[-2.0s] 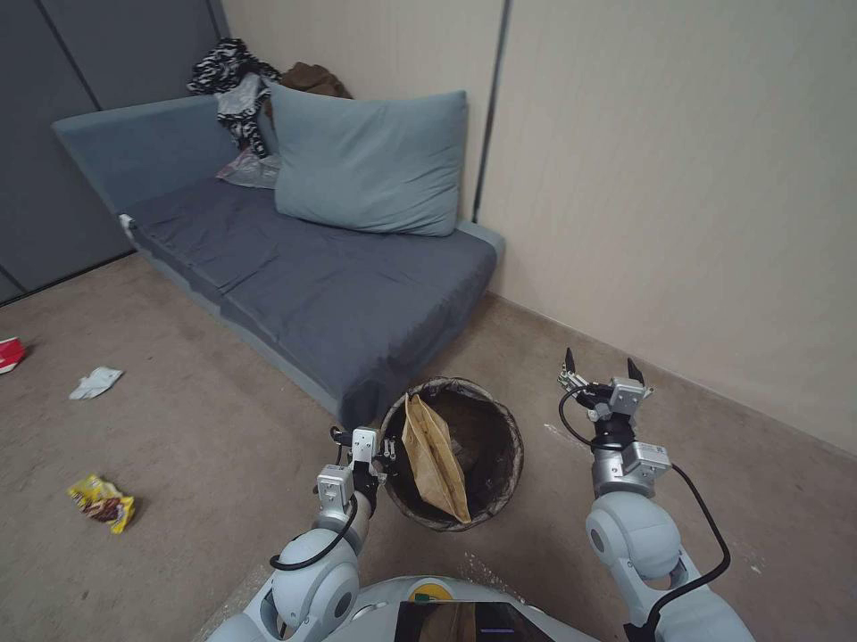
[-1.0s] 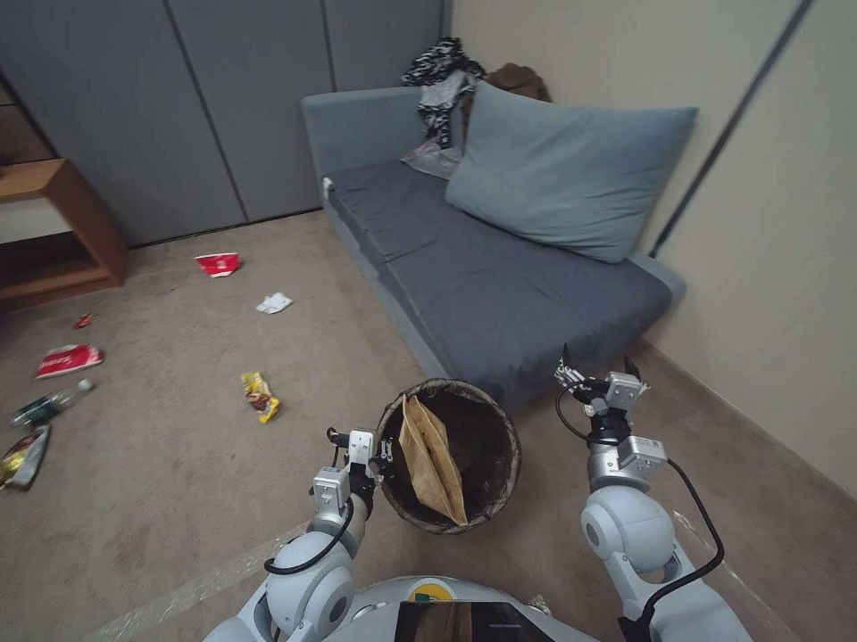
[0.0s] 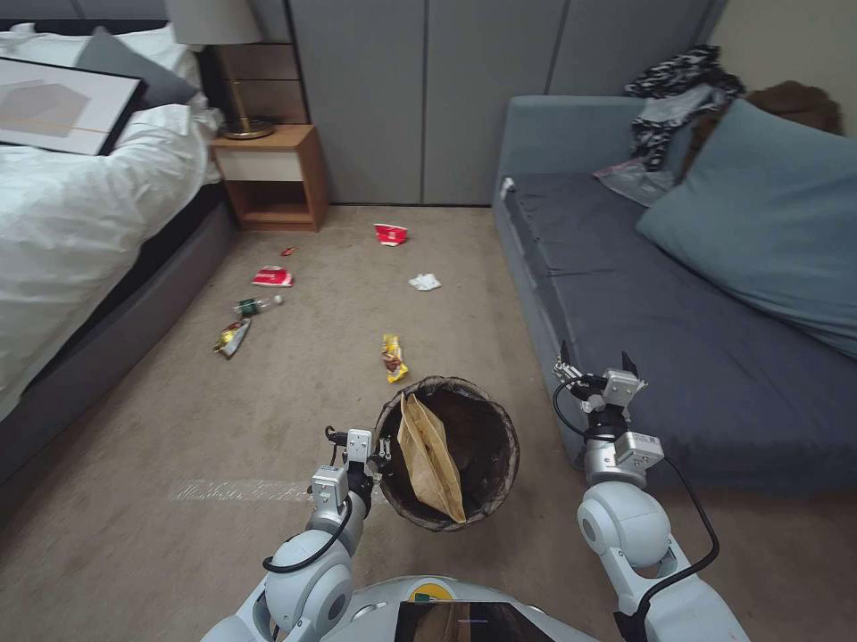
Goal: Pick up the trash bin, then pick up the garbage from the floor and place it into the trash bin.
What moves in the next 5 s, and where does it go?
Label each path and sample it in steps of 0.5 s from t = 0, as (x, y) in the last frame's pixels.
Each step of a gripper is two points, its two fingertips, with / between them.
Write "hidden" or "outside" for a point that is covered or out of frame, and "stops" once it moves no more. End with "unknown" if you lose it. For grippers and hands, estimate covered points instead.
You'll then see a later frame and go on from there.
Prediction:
round trash bin with dark liner: (446, 453) (446, 453) (440, 448) (434, 443) (428, 437) (423, 435) (417, 432) (412, 429) (406, 425) stops
yellow snack wrapper: (394, 358) (453, 357) (454, 359) (456, 362) (458, 364) (462, 397) (465, 431) (467, 451) stops
crumpled white tissue: (424, 282) (493, 288) (495, 289) (497, 290) (499, 292) (505, 312) (511, 332) (514, 344) stops
robot's left gripper: (392, 422)/(393, 422) (392, 421)/(392, 421) (389, 418)/(389, 418) (382, 413)/(383, 413) (376, 409)/(377, 409) (369, 406)/(369, 406) (362, 405)/(362, 405) (360, 403)/(361, 403) (353, 399)/(354, 399) stops

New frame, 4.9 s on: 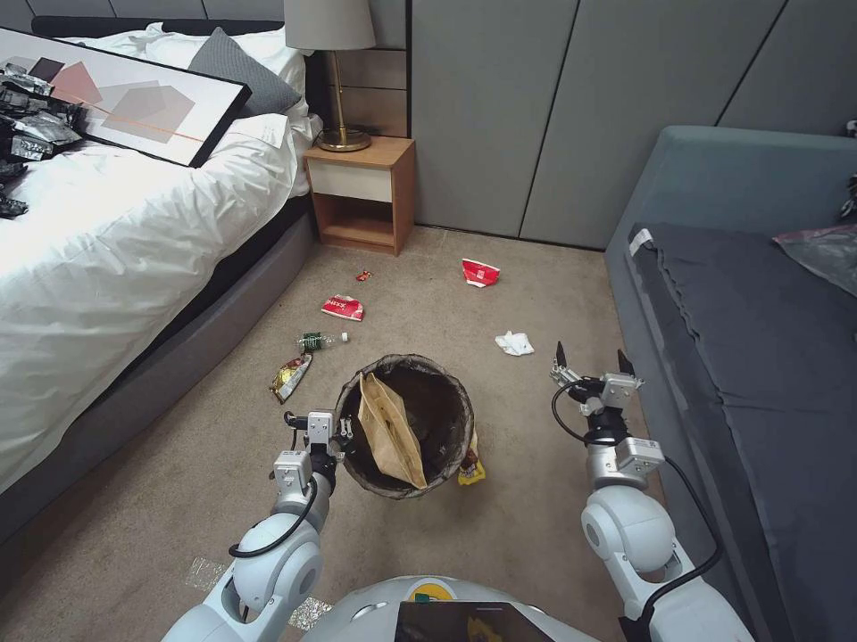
round trash bin with dark liner: (404, 427) (403, 427) (402, 427) (401, 426) (398, 423) (397, 422) (392, 418) (388, 415) stops
robot's left gripper: (352, 401)/(352, 401) (352, 401)/(352, 401) (351, 401)/(351, 401) (349, 401)/(349, 401) (345, 399)/(346, 399) (346, 398)/(346, 398) (344, 397)/(344, 397) (336, 392)/(336, 392) stops
robot's right gripper: (619, 351)/(561, 343) (611, 355)/(555, 348) (607, 357)/(553, 350) (588, 361)/(538, 358) (556, 383)/(512, 385) (547, 399)/(505, 401) (523, 421)/(485, 423) (514, 427)/(477, 428) (495, 431)/(459, 431) (477, 438)/(442, 439) (480, 441)/(445, 442)

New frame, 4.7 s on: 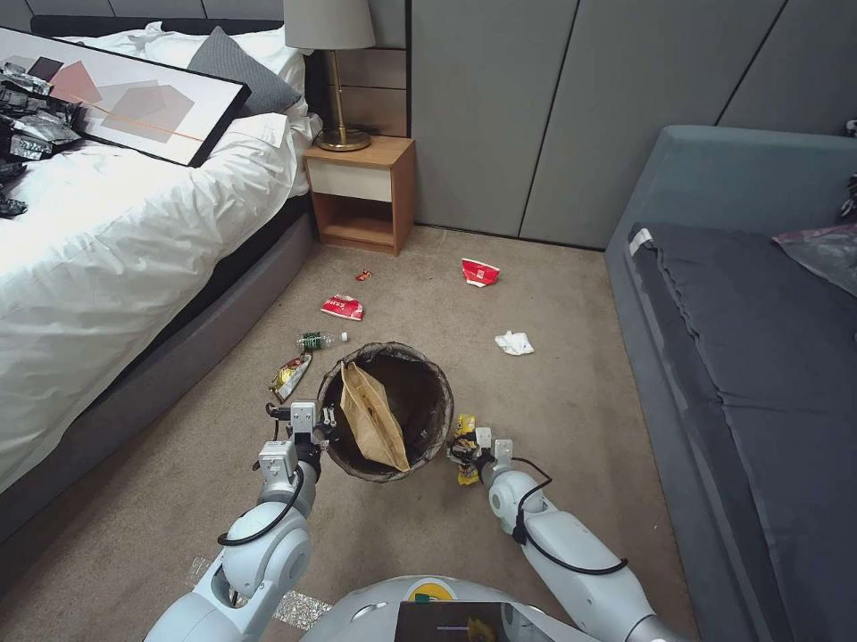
round trash bin with dark liner: (386, 412) (385, 411) (386, 412) (392, 416) (397, 419) (403, 425) (411, 430) (413, 430) (411, 427) stops
yellow snack wrapper: (467, 451) (470, 449) (480, 434) (502, 398) (523, 362) (535, 318) (486, 324) (440, 364) (436, 378) (432, 392) (431, 408)
robot's left gripper: (332, 389)/(332, 389) (334, 389)/(334, 389) (332, 388)/(332, 388) (332, 387)/(333, 387) (343, 393)/(343, 393) (349, 398)/(350, 398) (359, 402)/(359, 402) stops
robot's right gripper: (478, 439)/(442, 440) (479, 442)/(449, 442) (467, 445)/(457, 445) (464, 432)/(464, 432) (512, 356)/(512, 356) (536, 312)/(536, 312) (495, 293)/(494, 293) (425, 357)/(425, 357) (419, 378)/(419, 378) (429, 379)/(414, 390) (439, 379)/(401, 406)

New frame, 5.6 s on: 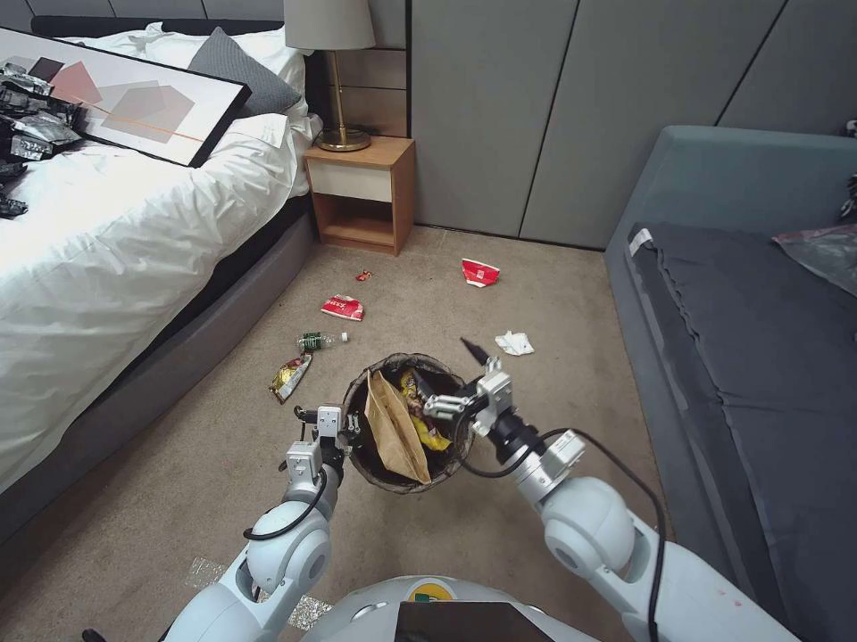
crumpled white tissue: (514, 344) (514, 344) (514, 344) (515, 347) (516, 352) (523, 374) (539, 428) (556, 485) stops
robot's right gripper: (460, 341)/(413, 370) (542, 297)/(489, 309) (594, 327)/(538, 324) (606, 375)/(551, 368) (600, 389)/(545, 383) (599, 387)/(543, 380) (599, 387)/(543, 380) (600, 385)/(544, 377) (604, 387)/(548, 378) (605, 396)/(552, 385) (598, 413)/(552, 409)

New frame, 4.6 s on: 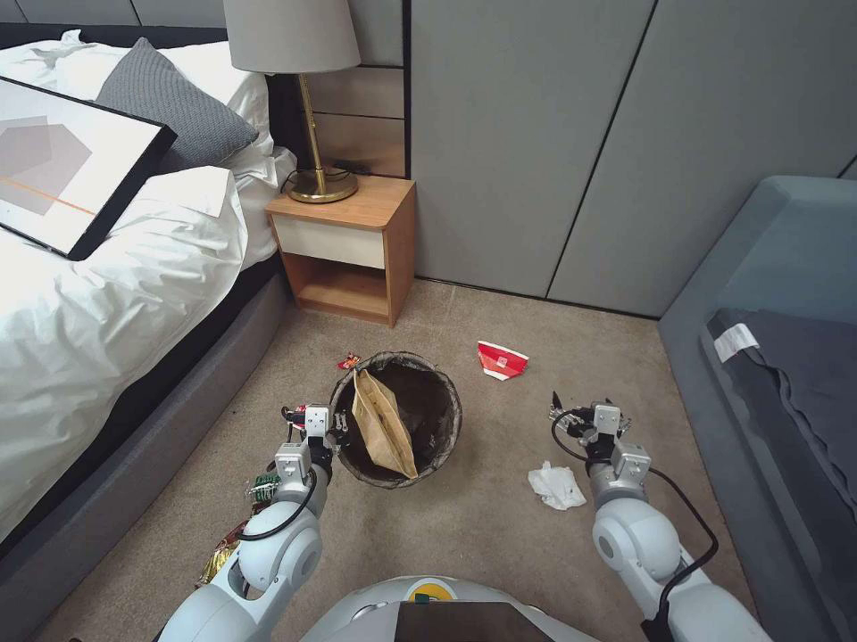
round trash bin with dark liner: (395, 420) (398, 420) (399, 420) (400, 420) (400, 419) (400, 418) (400, 416) (401, 416) (403, 417) (407, 421) (411, 426)
crumpled white tissue: (556, 485) (556, 485) (556, 485) (556, 485) (556, 485) (556, 485) (554, 485) (552, 484) (556, 469) (563, 405) (559, 334)
robot's left gripper: (345, 396)/(346, 396) (348, 396)/(348, 396) (351, 395)/(351, 395) (351, 395)/(351, 395) (351, 395)/(351, 395) (350, 395)/(351, 395) (351, 393)/(351, 393) (353, 392)/(353, 392) (354, 392)/(354, 392) (357, 396)/(358, 396) (363, 402)/(363, 402)
robot's right gripper: (605, 399)/(553, 389) (596, 418)/(550, 415) (582, 441)/(540, 438) (570, 456)/(529, 451) (575, 474)/(533, 467) (573, 481)/(531, 474) (561, 482)/(530, 477) (547, 477)/(537, 476) (548, 463)/(547, 463) (560, 396)/(560, 396) (558, 318)/(558, 318)

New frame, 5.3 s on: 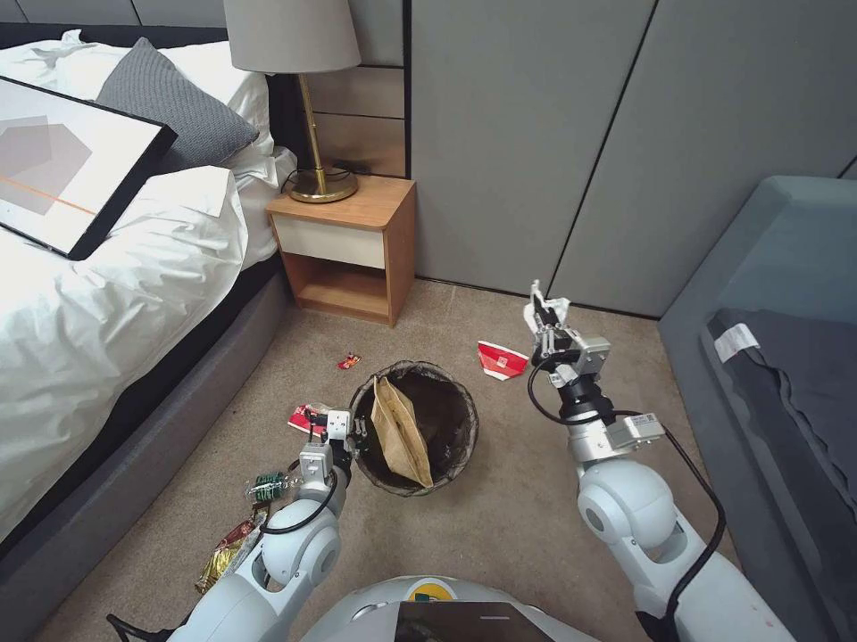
crumpled white tissue: (546, 310) (489, 340) (460, 375) (450, 397) (447, 406) (443, 410) (438, 429) (435, 436) (435, 436) (431, 434) (423, 429)
robot's right gripper: (537, 299)/(537, 299) (478, 330)/(477, 330) (446, 369)/(446, 369) (439, 385)/(438, 385) (437, 393)/(437, 393) (428, 404)/(428, 404) (436, 401)/(427, 408) (449, 392)/(418, 415) (478, 356)/(435, 378) (508, 335)/(461, 350) (606, 334)/(548, 331)

